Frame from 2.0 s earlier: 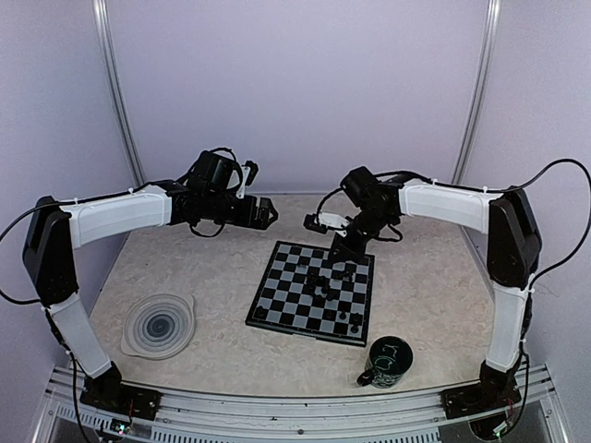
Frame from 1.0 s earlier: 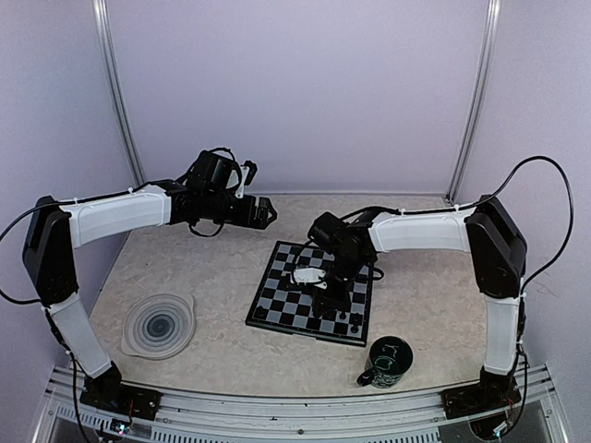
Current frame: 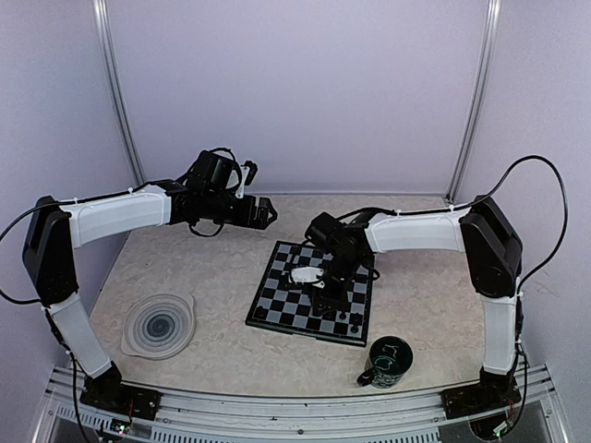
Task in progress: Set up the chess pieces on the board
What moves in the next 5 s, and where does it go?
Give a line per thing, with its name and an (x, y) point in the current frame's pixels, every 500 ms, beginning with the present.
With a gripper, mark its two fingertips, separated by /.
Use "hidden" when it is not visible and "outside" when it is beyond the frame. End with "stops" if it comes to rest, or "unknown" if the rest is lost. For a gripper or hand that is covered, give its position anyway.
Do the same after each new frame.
black chess piece: hidden (347, 274) (347, 274) (347, 274) (347, 274) (347, 274) (344, 269) (336, 253) (328, 238) (327, 237) (323, 245)
black pawn: hidden (349, 279) (349, 279) (349, 279) (349, 279) (349, 279) (351, 280) (356, 283) (361, 286) stops
robot's left gripper: (245, 213)/(276, 216) (240, 201)/(272, 213) (239, 185)/(276, 200) (240, 183)/(270, 196) (264, 213)/(289, 228) (262, 215)/(287, 229) (264, 217)/(289, 229) (283, 221)/(300, 222) (305, 227)/(320, 226) (321, 235)/(330, 234) (325, 240)/(328, 240)
robot's right gripper: (315, 315)/(315, 305) (339, 265)/(341, 256) (356, 266)/(359, 257) (353, 267)/(355, 258) (350, 274)/(350, 264) (344, 281)/(343, 272) (342, 278)/(342, 273) (336, 242)/(336, 237) (331, 240)/(330, 237) stops

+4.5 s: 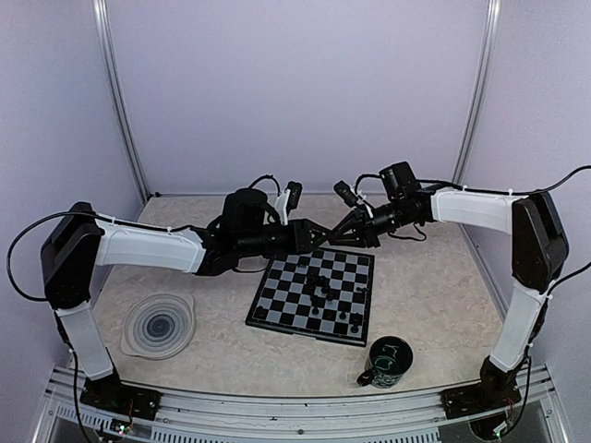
black chess piece: (327, 237) (323, 245) (319, 254) (303, 297) (295, 313) (290, 317) stops
robot's left gripper: (321, 235)/(330, 234) (325, 240)/(328, 240) (316, 250)/(319, 251) (302, 295)/(304, 296) (299, 312)/(301, 313) (294, 315)/(296, 317) (287, 313)/(290, 315) (285, 312)/(290, 316) (282, 311)/(290, 317) (301, 256)/(316, 266) (292, 253)/(307, 262)
robot's right gripper: (330, 241)/(330, 238) (331, 243)/(330, 239) (342, 245)/(341, 236) (374, 224)/(376, 215) (374, 226)/(377, 217) (374, 229)/(376, 220) (374, 232)/(376, 223) (374, 234)/(376, 225) (374, 235)/(376, 226) (376, 243)/(378, 233) (364, 278)/(365, 265)

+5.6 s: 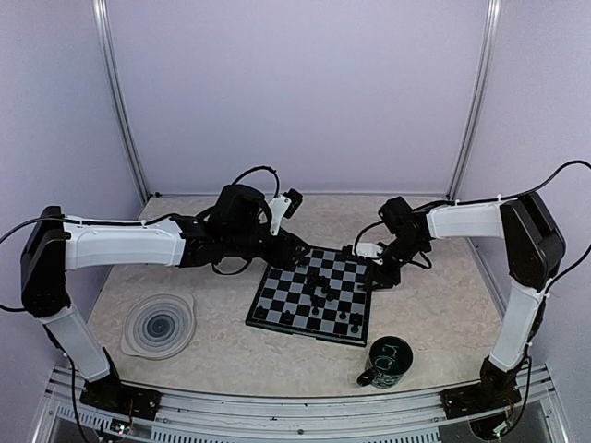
black pawn: (362, 287) (362, 287) (361, 285) (337, 243) (319, 243) (317, 243) (315, 244) (313, 246) (316, 248) (318, 267) (304, 300)
robot's left gripper: (293, 240)/(309, 249) (293, 239)/(308, 248) (293, 240)/(308, 248) (303, 240)/(313, 243) (312, 240)/(317, 241) (312, 242)/(318, 242) (308, 243)/(314, 243) (311, 245)/(313, 245) (311, 243)/(312, 243) (313, 269)/(314, 270) (298, 301)/(300, 303)
robot's right gripper: (365, 290)/(366, 277) (362, 291)/(362, 285) (363, 289)/(363, 285) (339, 246)/(339, 241) (321, 246)/(320, 242) (320, 246)/(320, 241) (317, 246)/(317, 241) (316, 249)/(315, 245) (351, 243)/(352, 227) (379, 254)/(384, 239) (378, 259)/(382, 245)

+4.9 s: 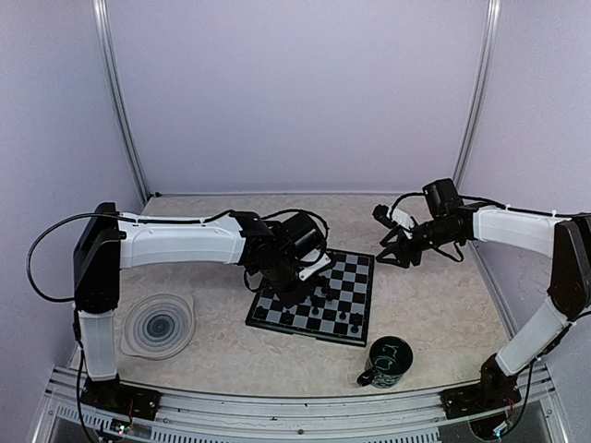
black pawn: hidden hidden hidden hidden (303, 265) (303, 265) (303, 265) (303, 265) (305, 261) (311, 246) (322, 238)
robot's left gripper: (299, 298)/(301, 299) (298, 306)/(299, 308) (299, 307)/(302, 311) (298, 301)/(306, 312) (280, 208)/(299, 219) (266, 226)/(286, 232) (258, 219)/(278, 224) (258, 217)/(277, 221) (258, 218)/(278, 222) (260, 218)/(279, 221) (300, 219)/(315, 221)
robot's right gripper: (378, 259)/(382, 244) (377, 264)/(381, 250) (376, 267)/(380, 252) (374, 267)/(378, 253) (347, 275)/(348, 263) (319, 260)/(321, 249) (307, 260)/(310, 248) (304, 268)/(306, 257) (304, 269)/(305, 263) (312, 266)/(312, 263) (333, 241)/(334, 237)

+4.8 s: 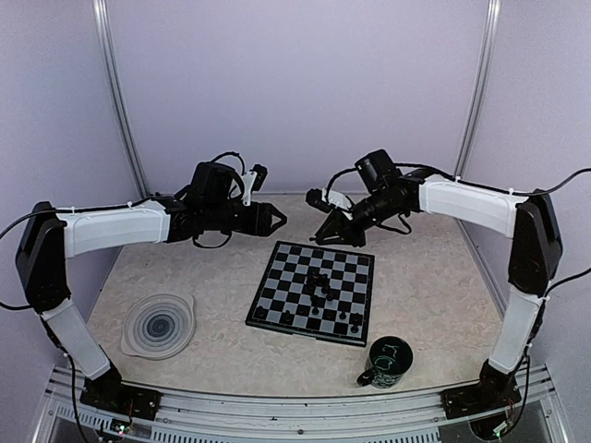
black pawn: (314, 239) (331, 237) (335, 233) (335, 232) (336, 232) (321, 253) (309, 272) (298, 291) (290, 304) stops
tall black chess piece: (315, 274) (319, 273) (321, 270) (323, 266) (324, 264) (325, 260) (322, 256) (320, 253) stops
robot's left gripper: (269, 218)/(286, 220) (319, 223)/(332, 223) (327, 235)/(336, 232) (331, 229)/(334, 228) (333, 232)/(334, 231) (320, 249)/(322, 249) (288, 287)/(290, 288) (290, 296)/(292, 297) (290, 300)/(294, 302) (291, 301)/(295, 305) (289, 299)/(297, 306)
robot's right gripper: (319, 241)/(319, 237) (335, 240)/(336, 237) (339, 235)/(339, 231) (339, 237)/(339, 233) (339, 237)/(339, 233) (353, 234)/(353, 221) (360, 234)/(360, 220) (360, 236)/(361, 222) (360, 240)/(360, 227) stops

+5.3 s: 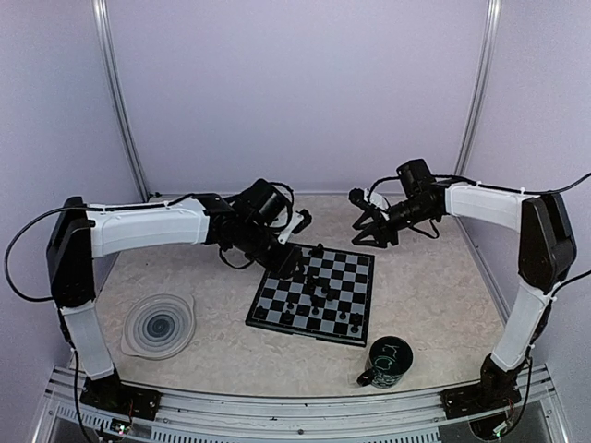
tall black chess piece: (318, 251) (318, 251) (318, 251) (318, 252) (320, 252) (326, 242) (324, 245) (323, 246) (323, 246) (325, 252) (313, 305)
black chess piece: (314, 280) (314, 280) (314, 279) (314, 276) (316, 274) (320, 270) (323, 266) (324, 264) (325, 261) (327, 260) (334, 253)
robot's left gripper: (286, 263)/(302, 272) (259, 225)/(277, 227) (263, 220)/(280, 223) (264, 219)/(280, 221) (265, 220)/(281, 223) (281, 235)/(296, 235) (308, 242)/(320, 241) (312, 243)/(322, 241) (318, 243)/(321, 242) (316, 249)/(319, 250) (309, 299)/(312, 302)
robot's right gripper: (353, 243)/(354, 228) (331, 250)/(332, 235) (317, 258)/(315, 242) (321, 263)/(319, 251) (323, 263)/(323, 258) (333, 250)/(333, 246) (328, 250)/(328, 245) (327, 249)/(326, 245) (327, 249)/(326, 246) (358, 232)/(358, 215) (361, 230)/(368, 211)

